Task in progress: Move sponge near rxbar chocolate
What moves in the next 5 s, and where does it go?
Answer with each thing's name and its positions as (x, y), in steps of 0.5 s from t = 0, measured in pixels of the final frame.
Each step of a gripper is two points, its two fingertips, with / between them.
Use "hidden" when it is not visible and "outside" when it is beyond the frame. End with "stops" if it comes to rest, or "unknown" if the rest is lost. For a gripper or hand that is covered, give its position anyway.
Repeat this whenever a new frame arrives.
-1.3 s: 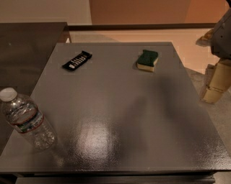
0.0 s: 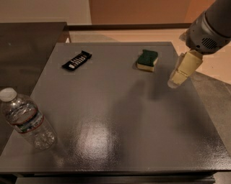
green and yellow sponge: (148, 61) (148, 61) (148, 61) (148, 61) (148, 61) (148, 61) (146, 60) (145, 59) (135, 53) (119, 51) (107, 51)
robot gripper: (171, 86)/(180, 38) (158, 76)/(167, 46) (149, 70)/(157, 50) (145, 69)/(153, 50) (142, 70)/(150, 51) (141, 72)/(148, 53) (142, 71)/(147, 54) (142, 68)/(147, 53) (132, 63)/(137, 48) (118, 61)/(122, 46) (106, 61)/(110, 46)

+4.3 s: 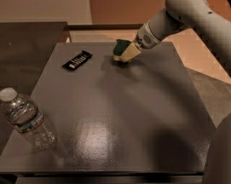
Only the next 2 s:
green and yellow sponge: (123, 51) (111, 51) (105, 53) (101, 57) (97, 60)
robot gripper: (122, 61)/(126, 46) (110, 61)/(114, 46) (104, 63)/(108, 48) (101, 65)/(104, 50) (97, 68)/(101, 53)

